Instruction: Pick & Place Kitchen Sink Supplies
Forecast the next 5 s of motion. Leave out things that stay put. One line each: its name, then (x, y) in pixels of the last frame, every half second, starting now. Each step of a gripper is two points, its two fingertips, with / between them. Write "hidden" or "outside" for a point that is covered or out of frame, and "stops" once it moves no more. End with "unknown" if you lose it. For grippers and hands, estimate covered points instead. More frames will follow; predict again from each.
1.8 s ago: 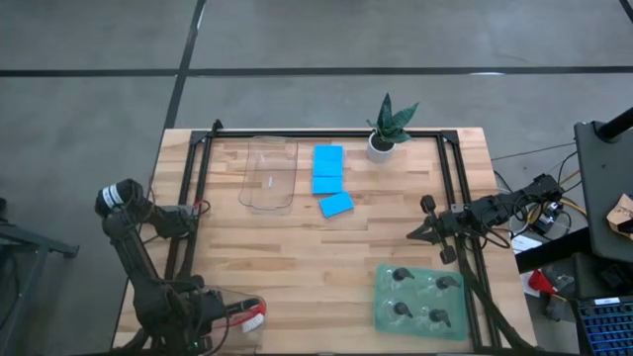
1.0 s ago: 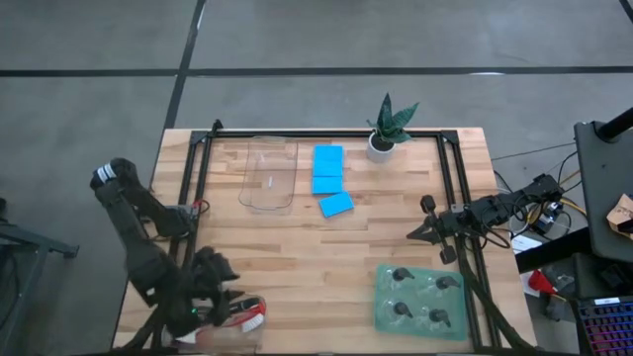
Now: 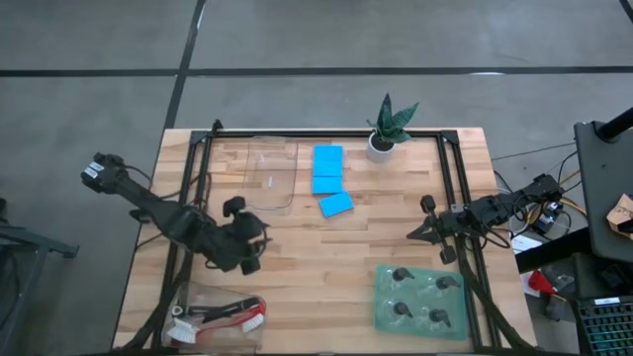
robot's left gripper: (269, 225)/(272, 236) (253, 216)/(253, 218) (246, 220)/(246, 221) (240, 217)/(240, 217) (261, 211)/(261, 211) (297, 201)/(297, 202) (325, 192)/(330, 203) (338, 200)/(342, 211) (335, 204)/(338, 213) (336, 210)/(336, 210) (333, 195)/(333, 195)

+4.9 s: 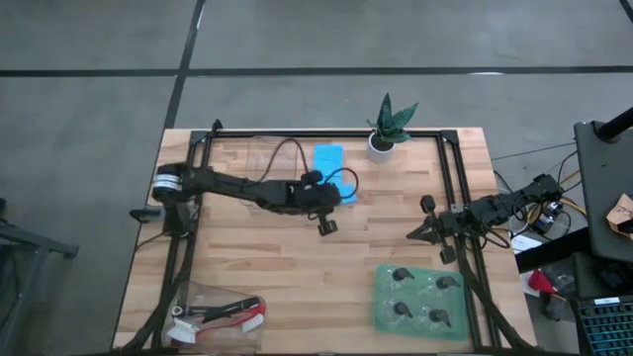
blue sponge: (340, 196) (301, 176) (274, 174) (277, 191) stops
blue sponge: (327, 185) (327, 185) (327, 185) (327, 185) (327, 185) (327, 185) (327, 185) (327, 186) (322, 185) (298, 173) (279, 167)
robot's left gripper: (337, 200)/(337, 200) (300, 175)/(300, 175) (274, 181)/(274, 181) (275, 181)/(278, 183) (308, 170)/(312, 176) (332, 180)/(336, 191) (332, 181)/(336, 192) (328, 184)/(330, 189) (332, 190)/(332, 190) (309, 165)/(309, 165) (282, 173)/(282, 173)

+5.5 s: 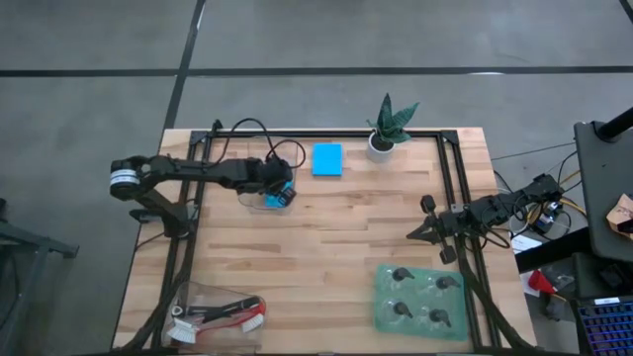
blue sponge: (327, 167) (327, 167) (327, 167) (327, 168) (327, 168) (326, 167) (327, 171) (306, 173) (286, 176) (269, 178) (270, 179)
robot's left gripper: (280, 179)/(283, 181) (306, 163)/(312, 171) (326, 166)/(329, 176) (330, 163)/(334, 172) (329, 166)/(332, 172) (331, 171)/(331, 171) (334, 173)/(334, 173) (296, 161)/(296, 161) (279, 174)/(279, 174) (279, 162)/(284, 166) (312, 145)/(318, 153)

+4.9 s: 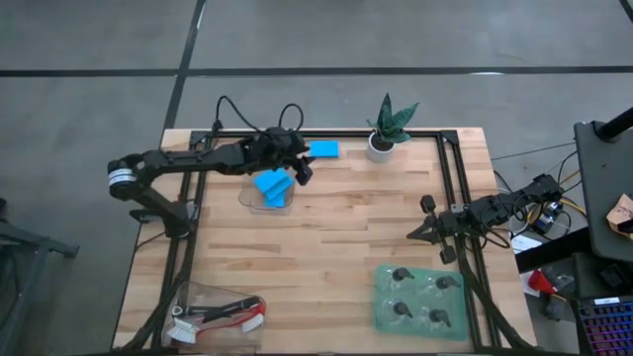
blue sponge: (323, 149) (323, 149) (323, 150) (322, 150) (322, 153) (327, 157) (332, 160) hidden hidden (264, 168) (264, 168)
robot's left gripper: (307, 146)/(313, 154) (328, 147)/(333, 155) (329, 143)/(333, 150) (323, 147)/(327, 155) (326, 153)/(326, 154) (330, 166)/(330, 166) (333, 163)/(333, 163) (300, 153)/(300, 153) (279, 164)/(279, 164) (273, 167)/(273, 168) (285, 173)/(288, 176)

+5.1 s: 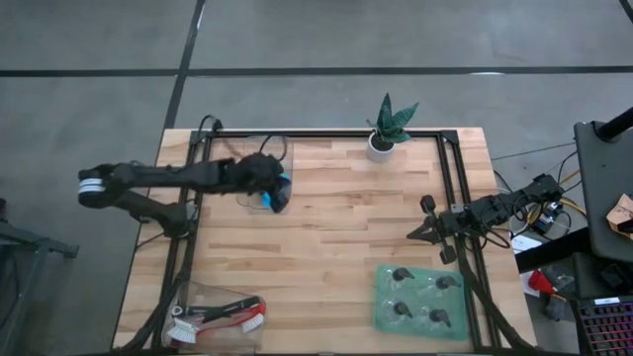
robot's left gripper: (289, 178)/(290, 178) (274, 204)/(274, 204) (257, 211)/(257, 211) (248, 212)/(248, 212) stops

